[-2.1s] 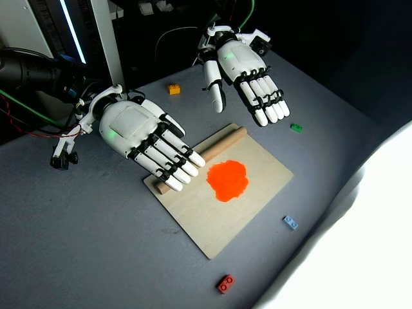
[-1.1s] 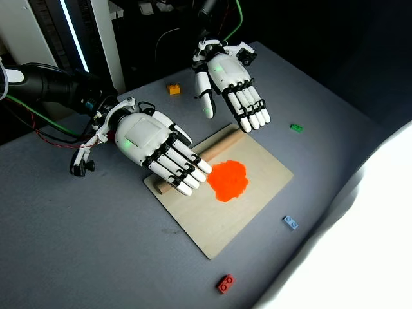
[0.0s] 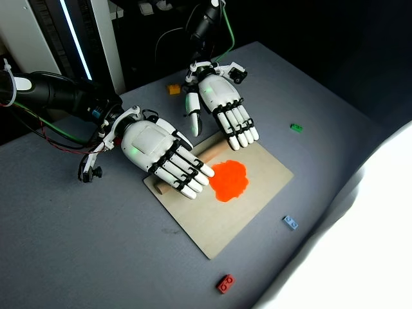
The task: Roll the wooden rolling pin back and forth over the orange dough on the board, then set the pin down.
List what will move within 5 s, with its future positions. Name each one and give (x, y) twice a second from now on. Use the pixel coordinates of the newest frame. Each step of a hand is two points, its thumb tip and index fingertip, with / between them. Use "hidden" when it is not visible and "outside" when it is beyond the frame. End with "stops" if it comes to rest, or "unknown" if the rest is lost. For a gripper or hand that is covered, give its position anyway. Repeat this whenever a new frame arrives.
wooden rolling pin: (202, 160) (202, 160) (202, 160) (203, 161) (204, 164) (207, 166) (209, 169) (211, 171) (214, 173) (217, 176) (219, 178)
left robot hand: (192, 149)/(213, 175) (193, 152)/(214, 179) (194, 154)/(215, 181) (194, 155)/(215, 182) (196, 158)/(216, 185) (198, 162)/(218, 190) (200, 164)/(221, 193) (202, 167)/(223, 196) (205, 170)/(225, 199) (208, 173)/(229, 203) (210, 175)/(232, 206)
right robot hand: (196, 136)/(236, 149) (198, 140)/(238, 152) (201, 143)/(240, 156) (205, 147)/(245, 160) (207, 151)/(248, 163) (208, 154)/(249, 166) (209, 157)/(250, 169) (210, 160)/(252, 173) (212, 163)/(254, 176) (214, 166)/(257, 179) (217, 168)/(259, 181)

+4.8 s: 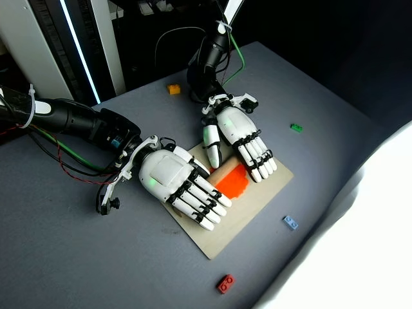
wooden rolling pin: (218, 178) (220, 179) (223, 182) (226, 184) (228, 187) (230, 190) (232, 192) (234, 195) (237, 198) (239, 201) (239, 203)
left robot hand: (209, 174)/(230, 205) (212, 176)/(233, 207) (215, 178)/(236, 209) (217, 181)/(239, 213) (219, 184)/(241, 218) (220, 187)/(242, 221) (222, 190)/(244, 224) (223, 193)/(245, 229) (225, 197)/(246, 234) (226, 201)/(247, 239) (227, 202)/(248, 241)
right robot hand: (216, 167)/(258, 181) (218, 168)/(259, 182) (223, 170)/(263, 184) (226, 173)/(266, 186) (228, 175)/(268, 189) (230, 177)/(270, 192) (232, 180)/(271, 195) (234, 182)/(273, 197) (237, 184)/(277, 199) (242, 186)/(282, 200) (244, 187)/(285, 201)

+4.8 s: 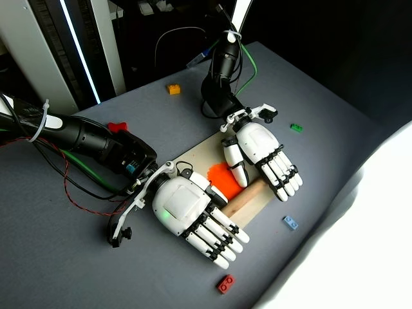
wooden rolling pin: (239, 202) (239, 203) (239, 205) (238, 205) (235, 205) (234, 205) (234, 202) (233, 200) (232, 198) (231, 195) (230, 193)
left robot hand: (227, 202)/(248, 241) (227, 201)/(248, 240) (227, 200)/(248, 238) (226, 198)/(248, 235) (224, 193)/(246, 229) (223, 190)/(245, 225) (223, 188)/(244, 222) (222, 185)/(241, 218) (220, 180)/(238, 214) stops
right robot hand: (244, 187)/(285, 200) (245, 187)/(285, 201) (245, 188)/(286, 203) (245, 189)/(285, 205) (244, 190)/(283, 207) (243, 190)/(282, 207) (238, 184)/(279, 200) (239, 181)/(276, 197) (236, 176)/(272, 191) (234, 171)/(270, 186) (231, 167)/(267, 181)

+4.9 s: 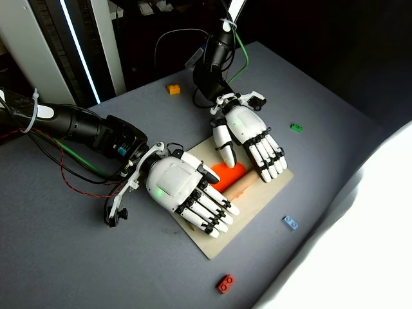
wooden rolling pin: (230, 193) (230, 191) (228, 189) (225, 187) (223, 184) (220, 181) (216, 177) (213, 172) (211, 170) (208, 167) (206, 164)
left robot hand: (220, 180)/(238, 214) (220, 180)/(238, 214) (217, 178)/(236, 210) (215, 174)/(234, 206) (213, 170)/(232, 200) (210, 165)/(230, 195) (208, 160)/(228, 188) (205, 153)/(226, 181) (204, 151)/(224, 179) (202, 148)/(222, 176) (201, 145)/(221, 173)
right robot hand: (231, 167)/(268, 182) (230, 164)/(266, 178) (230, 162)/(265, 177) (228, 160)/(263, 176) (224, 156)/(259, 173) (221, 153)/(255, 170) (218, 150)/(250, 167) (214, 147)/(247, 165) (211, 143)/(243, 161) (208, 140)/(240, 158) (204, 138)/(235, 156)

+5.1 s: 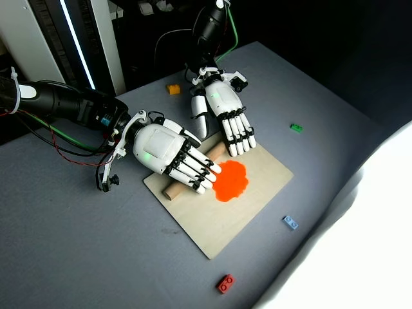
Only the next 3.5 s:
left robot hand: (200, 144)/(220, 172) (200, 144)/(220, 172) (203, 144)/(223, 172) (206, 144)/(225, 172) (208, 144)/(229, 173) (211, 143)/(232, 172) (210, 142)/(233, 173) (203, 143)/(227, 178)
right robot hand: (203, 138)/(234, 156) (203, 138)/(234, 156) (204, 139)/(236, 158) (206, 139)/(238, 160) (209, 140)/(242, 161) (214, 140)/(246, 163) (216, 136)/(247, 161) (213, 131)/(243, 160)

